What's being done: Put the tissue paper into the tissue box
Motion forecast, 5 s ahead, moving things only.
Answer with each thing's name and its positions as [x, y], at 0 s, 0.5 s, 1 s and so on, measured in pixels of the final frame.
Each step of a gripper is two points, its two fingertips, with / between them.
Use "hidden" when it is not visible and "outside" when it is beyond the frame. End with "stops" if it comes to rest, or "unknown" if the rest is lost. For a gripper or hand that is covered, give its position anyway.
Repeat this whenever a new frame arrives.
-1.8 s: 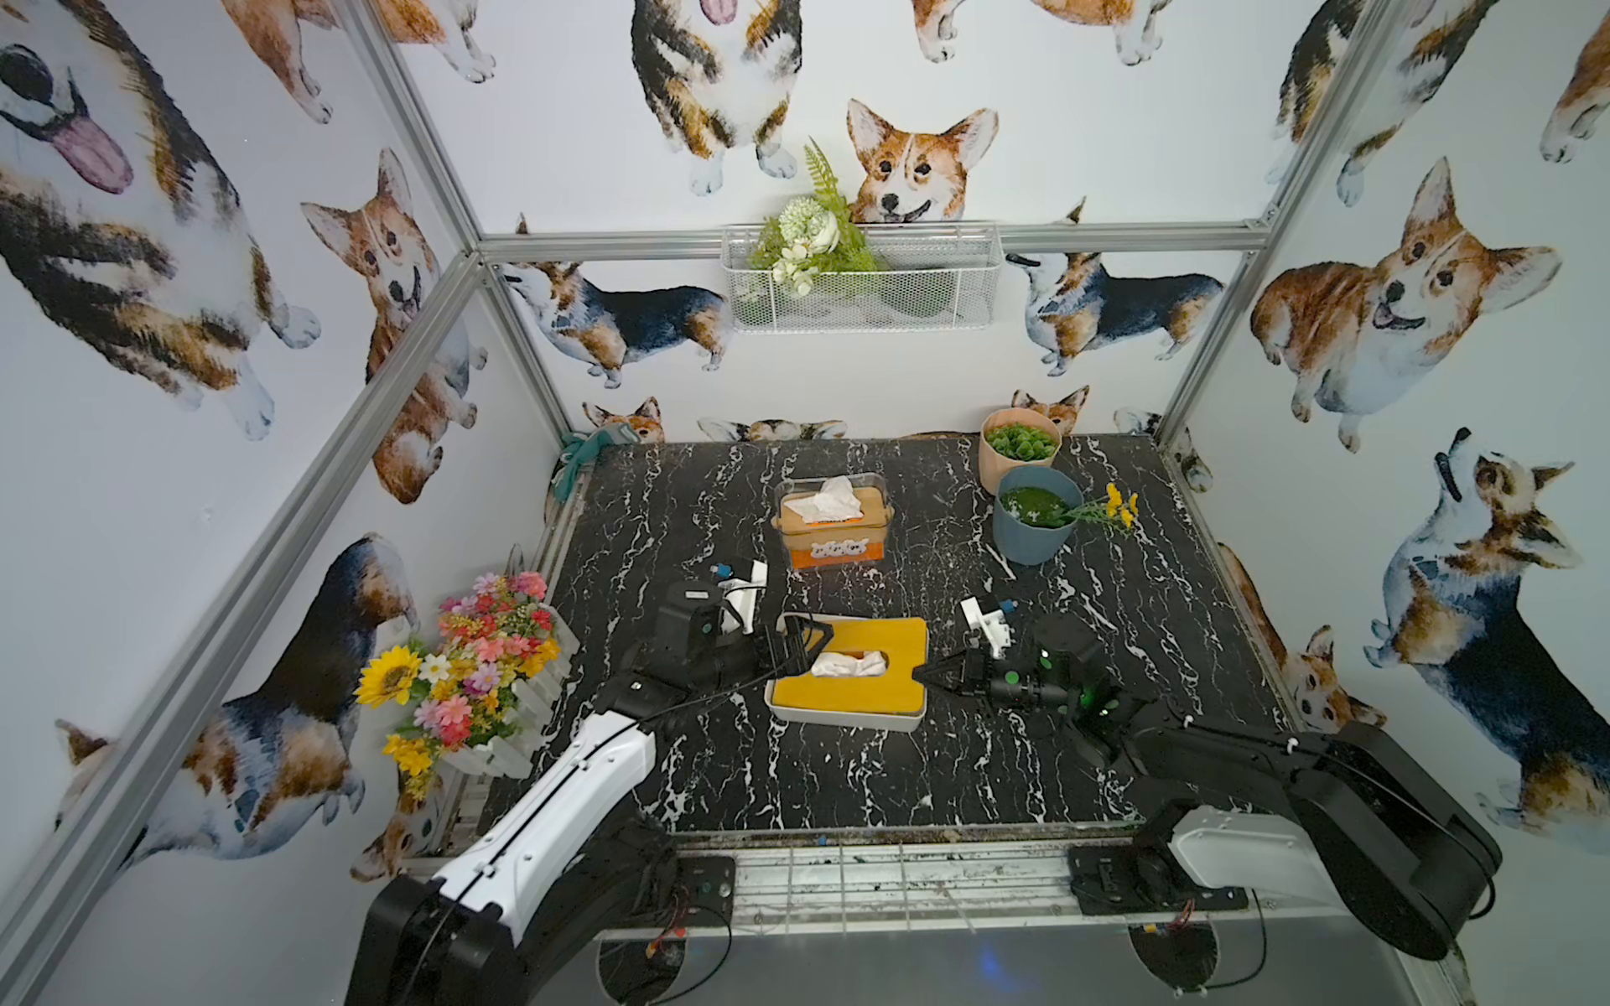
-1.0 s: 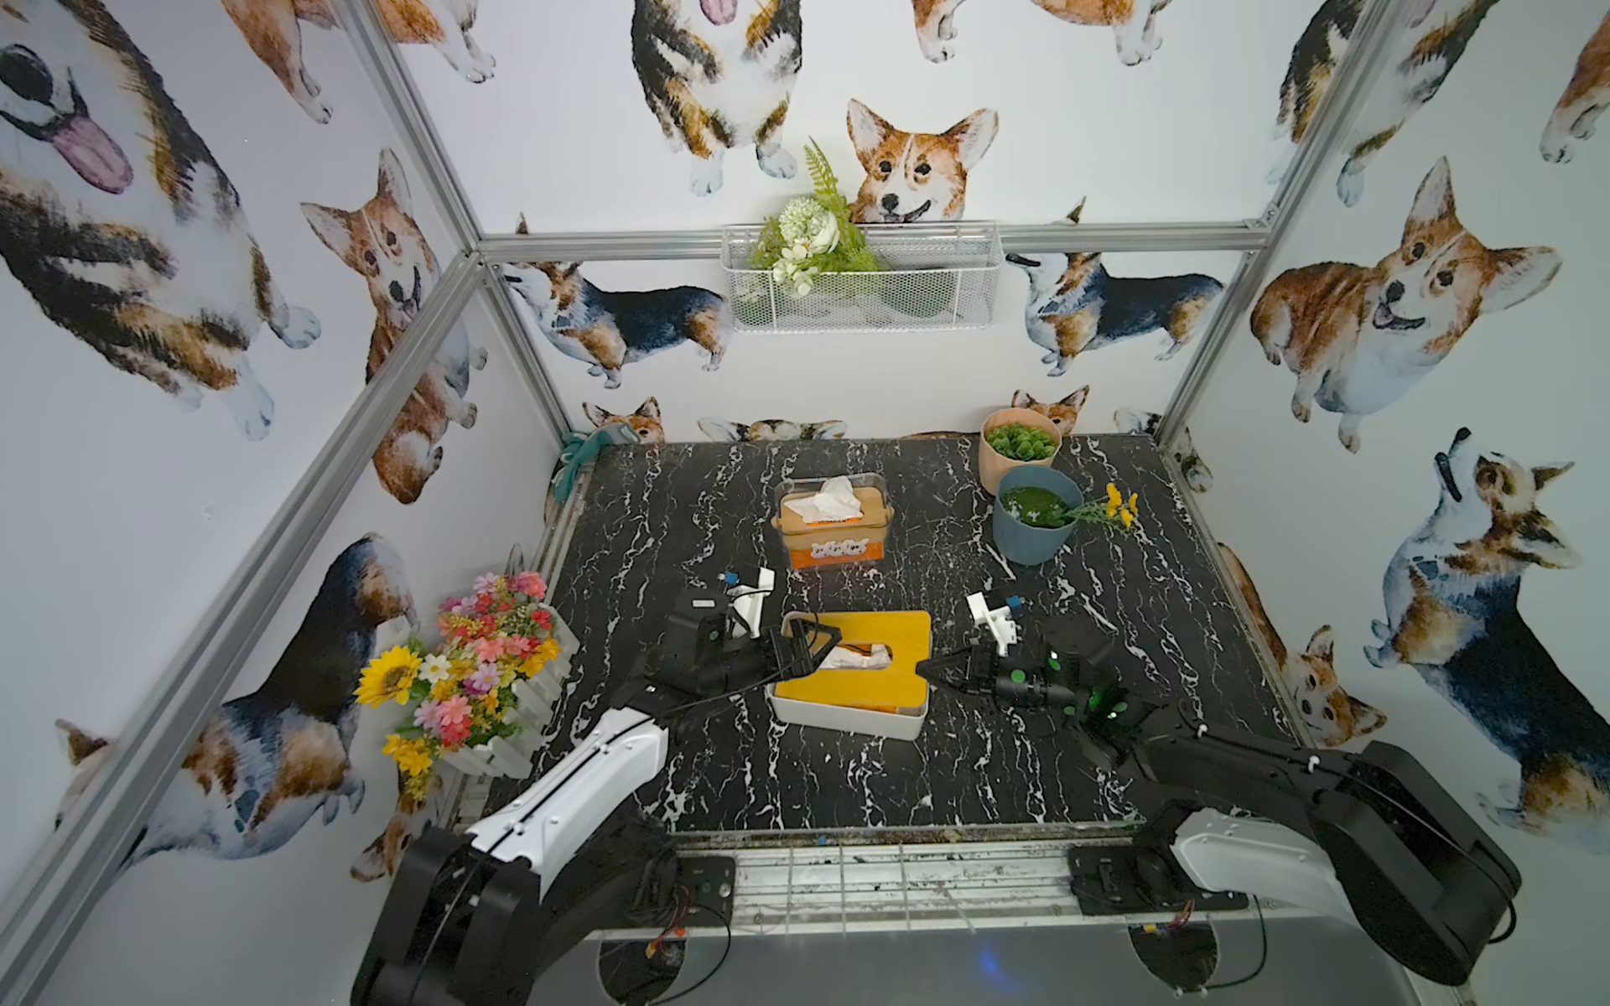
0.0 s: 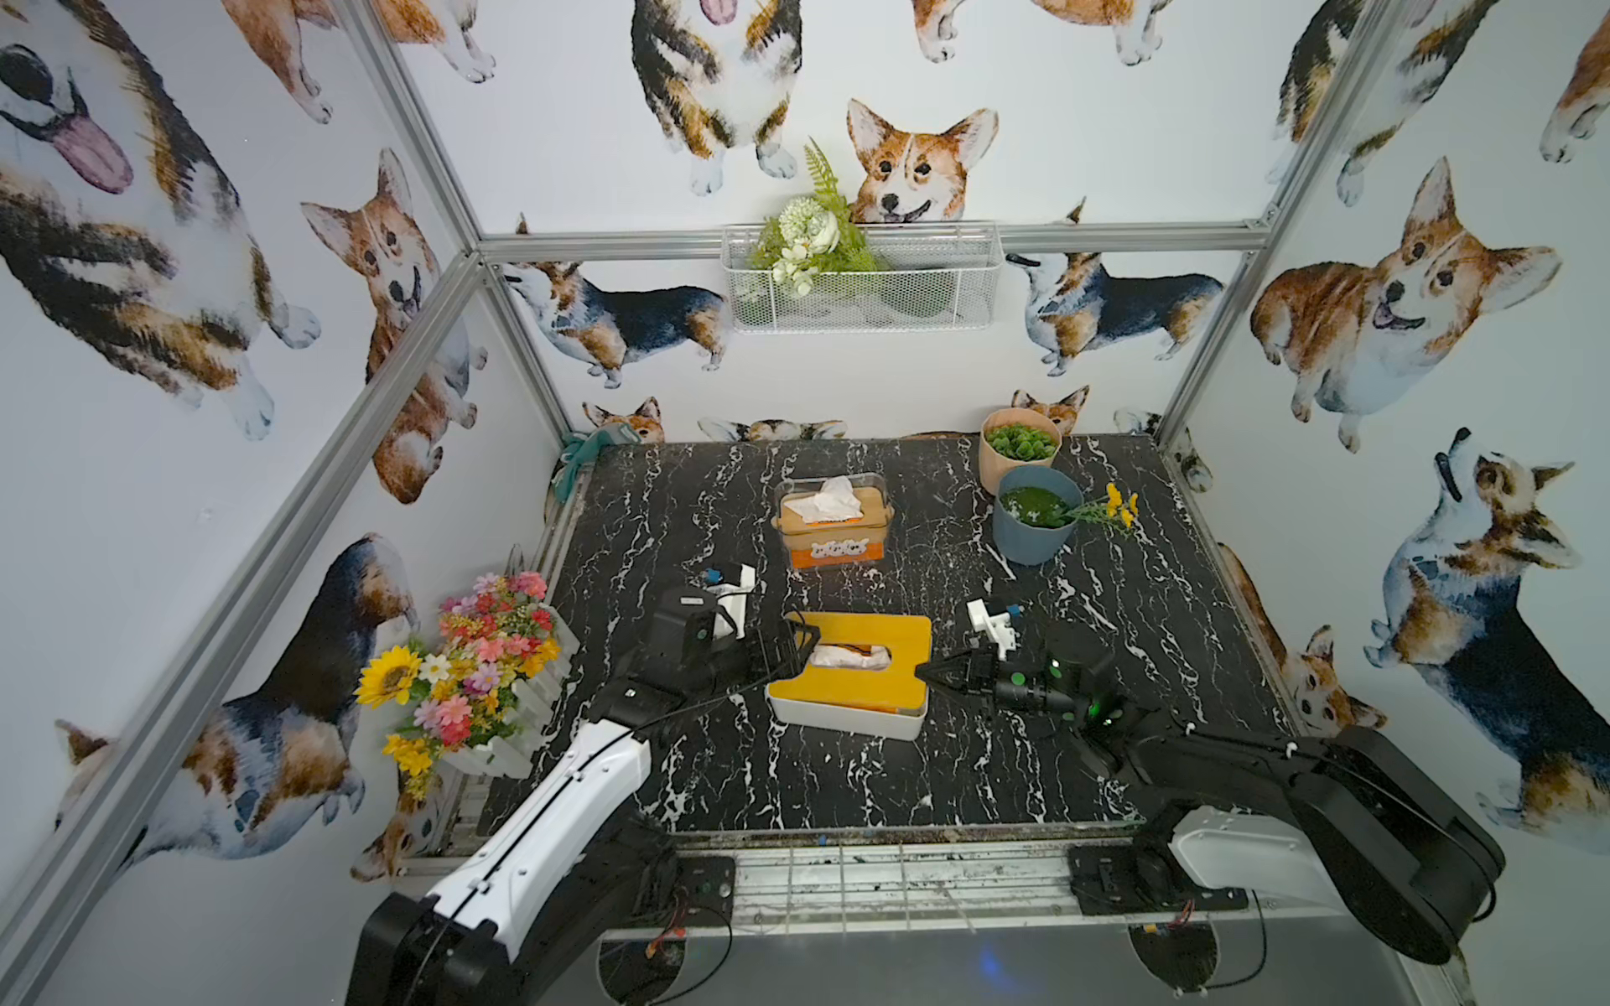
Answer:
robot's left gripper: [768, 643]/[816, 635] [763, 654]/[811, 647] [770, 655]/[816, 650] [774, 660]/[818, 655] [774, 661]/[817, 657] [776, 662]/[813, 659] [776, 668]/[810, 665] stops

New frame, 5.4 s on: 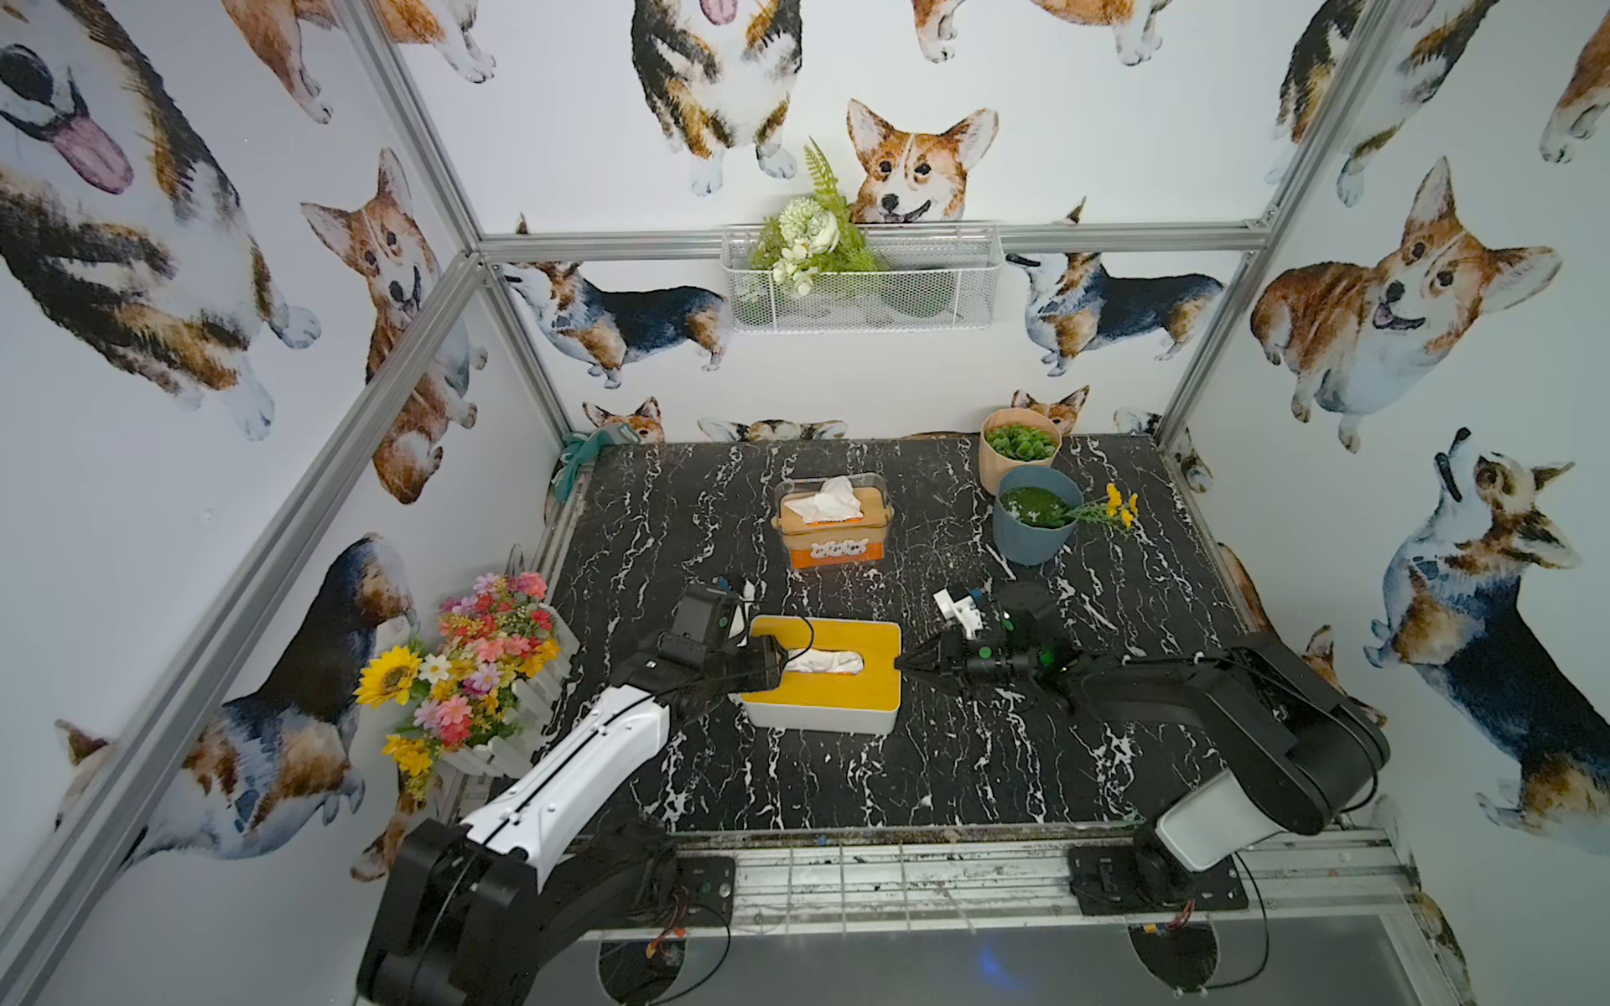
yellow slotted lid: [823, 664] [823, 624] [849, 616] stops
white tissue box: [823, 677] [823, 639] [849, 631] stops
white tissue paper: [823, 661] [825, 624] [849, 614] [855, 614] [855, 614] stops
robot's left gripper: [758, 665]/[788, 661] [758, 634]/[787, 628] [778, 623]/[814, 618] [767, 606]/[815, 607] [727, 616]/[786, 621] [723, 622]/[782, 625] stops
robot's right gripper: [896, 664]/[900, 669] [886, 614]/[891, 619] [905, 591]/[922, 596] [883, 573]/[911, 567] [826, 585]/[844, 557] [846, 612]/[857, 585] [853, 621]/[859, 603] [858, 616]/[858, 615] [850, 606]/[850, 605] [844, 599]/[845, 597] [855, 600]/[884, 538]

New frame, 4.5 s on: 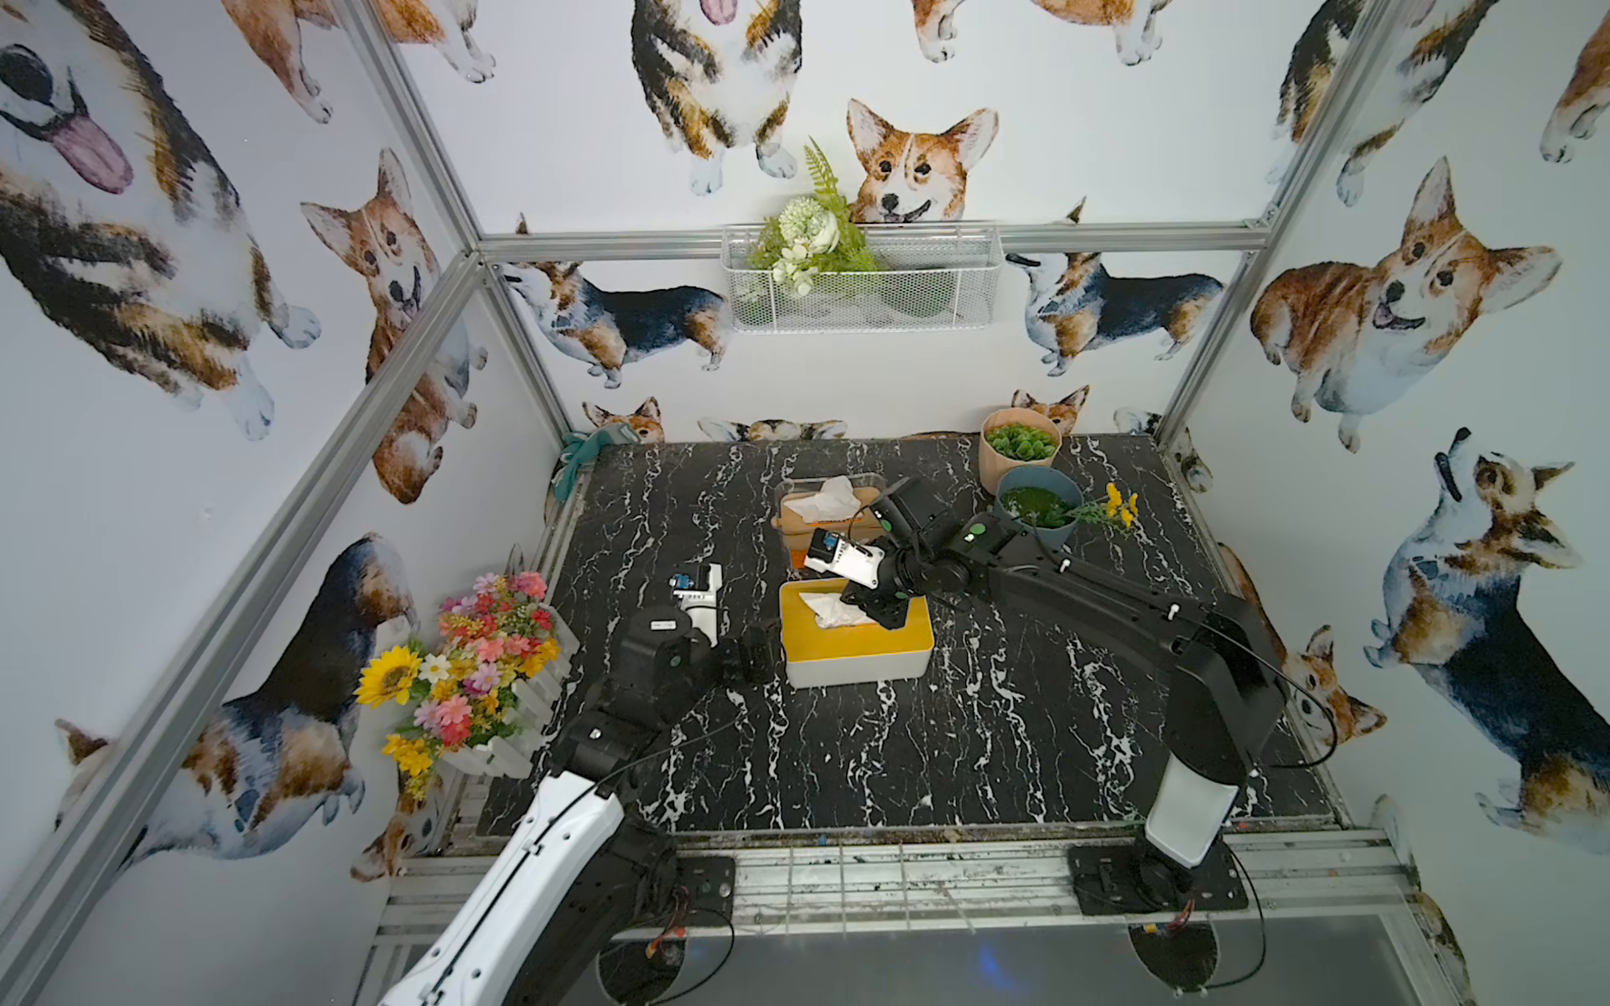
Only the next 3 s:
robot's left gripper: [718, 623]/[778, 625] [721, 628]/[778, 624] [689, 601]/[747, 584] [616, 603]/[677, 578] [613, 612]/[674, 592] [634, 596]/[696, 586] [636, 592]/[698, 583]
robot's right gripper: [845, 600]/[845, 599] [850, 599]/[878, 536] [971, 575]/[1025, 550] [1060, 569]/[1125, 579] [1051, 563]/[1116, 564] [1054, 554]/[1121, 554] [1054, 592]/[1119, 589]

